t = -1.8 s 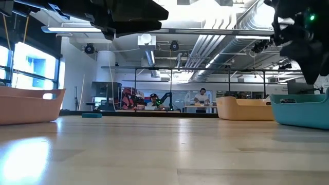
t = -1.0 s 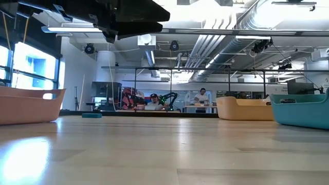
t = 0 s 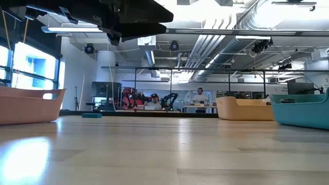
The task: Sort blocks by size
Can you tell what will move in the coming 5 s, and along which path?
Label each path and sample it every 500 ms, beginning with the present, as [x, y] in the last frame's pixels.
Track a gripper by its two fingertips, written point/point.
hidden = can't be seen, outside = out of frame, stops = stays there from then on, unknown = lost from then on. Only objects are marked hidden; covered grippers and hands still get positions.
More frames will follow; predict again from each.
flat teal block: [92, 116] [92, 116] [92, 116] [92, 116] [92, 116] [92, 116] [92, 116] [92, 116] [96, 116] [104, 117] [107, 116]
small grey-green block: hidden hidden [256, 97] [249, 95] hidden hidden hidden hidden hidden hidden hidden
robot's left gripper: [166, 29]/[173, 18] [167, 29]/[173, 18] [168, 29]/[173, 18] [167, 31]/[173, 20] [165, 34]/[172, 24] [127, 70]/[135, 68] [101, 93]/[106, 94] [92, 108]/[93, 113] [91, 115]/[87, 121] [107, 112]/[105, 114] [111, 109]/[106, 113]
robot's right gripper: outside outside [242, 98]/[245, 95] [243, 103]/[248, 102] [247, 96]/[254, 92] [202, 49]/[208, 51] [211, 102]/[207, 96] [199, 92]/[200, 89] [220, 35]/[217, 42] [240, 16]/[236, 26] [229, 27]/[229, 34]

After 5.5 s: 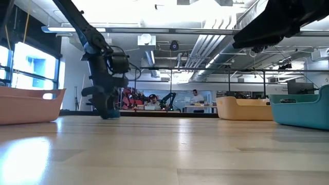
flat teal block: [111, 115] [112, 117] [128, 104] hidden hidden hidden [245, 27] hidden hidden hidden hidden
robot's left gripper: [111, 117]/[106, 118] [121, 122]/[117, 122] [125, 122]/[123, 122] [181, 33]/[179, 31] outside outside outside [177, 25]/[179, 18] [167, 39]/[170, 33] [157, 20]/[159, 1] [145, 9]/outside
robot's right gripper: [234, 38]/[233, 45] [235, 39]/[234, 46] [235, 39]/[234, 46] [226, 33]/[224, 41] outside outside [234, 35]/[236, 40] outside [314, 79]/[324, 76] [222, 29]/[223, 41] [209, 31]/[206, 42]

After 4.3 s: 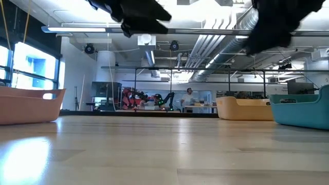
robot's left gripper: [169, 32]/[171, 21] [126, 11]/outside [133, 25]/[130, 15] [104, 3]/[104, 3] [90, 19]/[90, 19] [83, 26]/[83, 26] [83, 28]/[83, 28] [82, 41]/[82, 41] [82, 40]/[82, 40] [82, 43]/[82, 43] [82, 43]/[82, 43]
robot's right gripper: [247, 52]/[252, 59] [210, 40]/[209, 52] [220, 26]/[219, 29] [244, 27]/[244, 27] [250, 22]/[250, 22] [262, 13]/[262, 13] [269, 27]/[269, 27] [281, 30]/[281, 30] [269, 36]/[269, 36] [258, 45]/[258, 45] [257, 49]/[257, 49]

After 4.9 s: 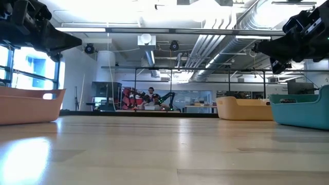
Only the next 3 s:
robot's left gripper: [82, 43]/[82, 43] [82, 42]/[82, 42] [85, 43]/[85, 43] [87, 47]/[87, 47] stops

